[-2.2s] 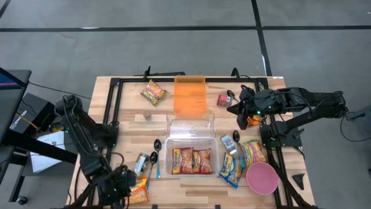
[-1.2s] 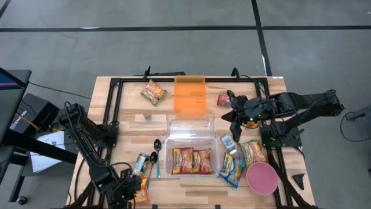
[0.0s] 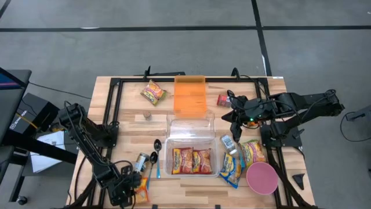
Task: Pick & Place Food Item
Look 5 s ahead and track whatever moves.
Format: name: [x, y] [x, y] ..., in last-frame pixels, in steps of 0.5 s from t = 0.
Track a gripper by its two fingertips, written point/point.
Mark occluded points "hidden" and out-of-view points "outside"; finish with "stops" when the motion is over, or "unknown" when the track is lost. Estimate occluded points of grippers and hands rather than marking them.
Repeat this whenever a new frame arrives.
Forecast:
orange snack bag: [136, 190] [136, 190] [136, 190] [136, 190] [136, 193] [136, 193] [140, 192] [144, 189] [147, 178] [152, 163] [163, 147]
robot's left gripper: [135, 188]/[135, 194] [134, 188]/[134, 189] [135, 189]/[135, 195] [135, 184]/[134, 193] [136, 189]/[136, 196] [135, 194]/[135, 195] [137, 193]/[137, 193] [141, 189]/[141, 189] [146, 177]/[146, 177] [150, 160]/[150, 160] [162, 143]/[162, 143]

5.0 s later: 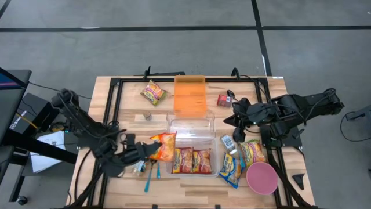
orange snack bag: [163, 147] [183, 149] [187, 150] [185, 133] [183, 120] [173, 136] [175, 154] [179, 154] stops
robot's left gripper: [162, 143]/[162, 143] [183, 146]/[183, 146] [188, 147]/[188, 147] [188, 141]/[188, 141] [177, 109]/[177, 109] [172, 132]/[172, 132] [177, 149]/[177, 149] [180, 149]/[180, 149] stops
robot's right gripper: [224, 121]/[224, 121] [233, 116]/[233, 116] [240, 117]/[240, 117] [240, 118]/[240, 118] [239, 113]/[239, 113] [239, 108]/[239, 108] stops

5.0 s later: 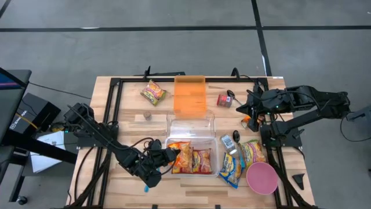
robot's left gripper: [180, 151]/[180, 150] [179, 150]/[181, 149] [180, 152]/[182, 151] [179, 153]/[181, 152] [180, 153]/[181, 152] [181, 153]/[182, 151] [181, 153]/[183, 152] [181, 153]/[183, 152] [181, 157]/[183, 157] [179, 153]/[181, 153] [171, 137]/[172, 140]

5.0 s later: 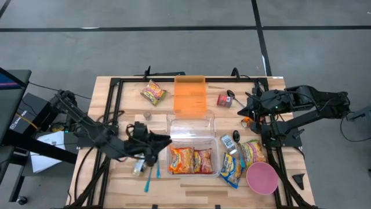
robot's left gripper: [171, 137]/[172, 140] [171, 121]/[173, 125] [171, 117]/[173, 122] [172, 115]/[174, 119] [172, 110]/[175, 114] [172, 103]/[175, 107] [172, 98]/[175, 102] stops
robot's right gripper: [238, 114]/[238, 114] [242, 118]/[242, 118] [241, 120]/[241, 120] [240, 108]/[240, 108] [239, 91]/[243, 89] [240, 98]/[243, 96] [236, 103]/[239, 101] stops

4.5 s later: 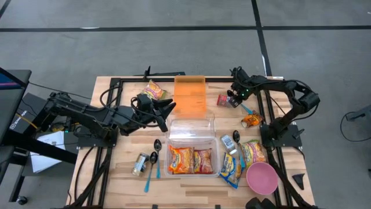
spoon with blue handle: [240, 102] [240, 102] [240, 102] [241, 103] [241, 105] [232, 111] [212, 118] [194, 117] [195, 124] [193, 126] [192, 128]
robot's left gripper: [173, 99]/[176, 103] [173, 99]/[176, 103] [174, 101]/[177, 104] [174, 102]/[177, 105] [174, 102]/[177, 106] [173, 104]/[176, 108] [167, 107]/[169, 111] [163, 113]/[166, 117] stops
robot's right gripper: [235, 101]/[238, 99] [236, 102]/[238, 100] [236, 101]/[237, 101] [237, 100]/[237, 100] [239, 100]/[239, 100] [231, 112]/[231, 112] [208, 116]/[208, 116] [192, 114]/[192, 114] [191, 125]/[191, 125] [190, 127]/[190, 127] [190, 127]/[190, 127]

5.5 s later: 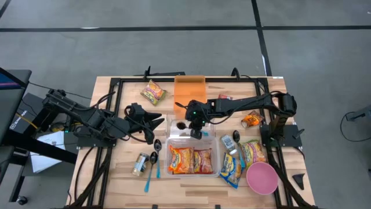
robot's right gripper: [189, 128]/[190, 127] [189, 128]/[190, 126] [189, 125]/[190, 123] [211, 114]/[211, 113] [231, 125]/[233, 124] [244, 141]/[246, 141] [249, 152]/[250, 151] [255, 157]/[257, 157] [254, 154]/[256, 154] [250, 152]/[258, 150] [250, 152]/[255, 151]

